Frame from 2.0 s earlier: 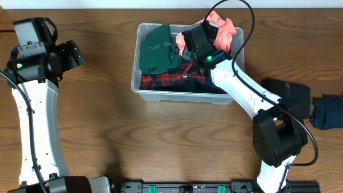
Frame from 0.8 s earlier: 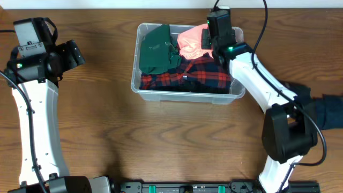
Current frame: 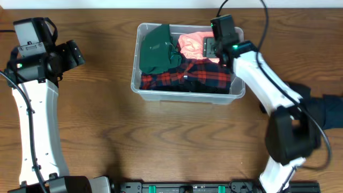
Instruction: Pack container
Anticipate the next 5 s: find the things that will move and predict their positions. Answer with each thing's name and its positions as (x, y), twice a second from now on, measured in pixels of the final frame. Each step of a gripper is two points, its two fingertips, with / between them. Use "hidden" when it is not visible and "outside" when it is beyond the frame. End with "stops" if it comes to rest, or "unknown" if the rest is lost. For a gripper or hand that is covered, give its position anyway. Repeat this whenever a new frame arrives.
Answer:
black folded garment: (286, 98) (286, 98) (286, 98) (286, 98) (285, 82) (284, 62) (238, 52) (171, 62) (161, 63) (160, 64) (159, 66)
robot's right gripper: (208, 45)/(227, 45) (259, 54)/(288, 67) (288, 87)/(306, 109) (277, 99)/(292, 121) (281, 102)/(285, 107) (285, 86)/(285, 87) (238, 58)/(238, 58) (176, 72)/(176, 72) (169, 65)/(170, 65) (164, 76)/(173, 69) (160, 62)/(179, 48)

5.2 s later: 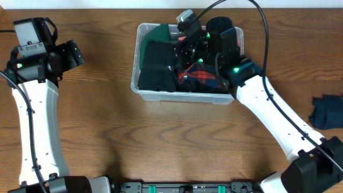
navy folded garment: (330, 112) (330, 112) (330, 112) (330, 112) (330, 112) (330, 112) (330, 112) (330, 112) (330, 111) (328, 110) (322, 89)
robot's right gripper: (165, 45)/(171, 40) (162, 62)/(162, 62) (160, 65)/(160, 65) (163, 65)/(183, 55) (258, 59)/(284, 72) (320, 86)/(331, 113) (341, 106)/outside (335, 110)/(340, 131) (339, 118)/(340, 120) (336, 121)/(336, 121) (341, 88)/(341, 88)

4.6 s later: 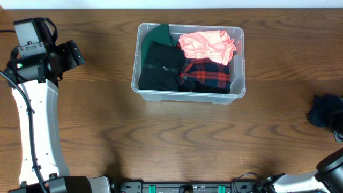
navy folded garment: (328, 110) (320, 84) (265, 40) (222, 65) (203, 74) (206, 73) (209, 73) (209, 74) (208, 74) stops
robot's right gripper: (335, 120)/(335, 120) (339, 79)/(339, 79) (272, 35)/(272, 35) (213, 63)/(213, 63) (209, 72)/(209, 72) (211, 68)/(211, 67) (214, 56)/(235, 44) (207, 59)/(207, 59) (200, 69)/(200, 69) (196, 80)/(196, 80) (193, 80)/(201, 79)

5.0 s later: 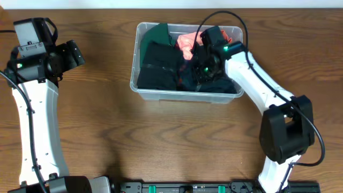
robot's left gripper: (42, 63)/(73, 52) (42, 63)/(73, 52) (42, 63)/(73, 52) (42, 63)/(73, 52) (42, 63)/(73, 52) (42, 63)/(73, 52) (42, 63)/(73, 52) (42, 63)/(73, 52) (42, 63)/(73, 52) (41, 63)/(72, 52) (55, 22)/(95, 22)
robot's right gripper: (193, 80)/(201, 79) (201, 58)/(228, 51) (210, 60)/(239, 52) (242, 28)/(280, 18) (246, 96)/(280, 87) (241, 110)/(271, 102) (244, 111)/(275, 104) stops

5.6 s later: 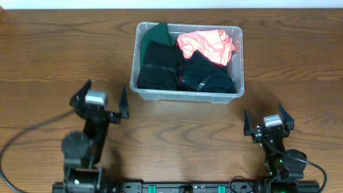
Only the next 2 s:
robot's left gripper: (92, 81)/(126, 87) (93, 101)/(123, 104) (97, 107)/(126, 109) stops

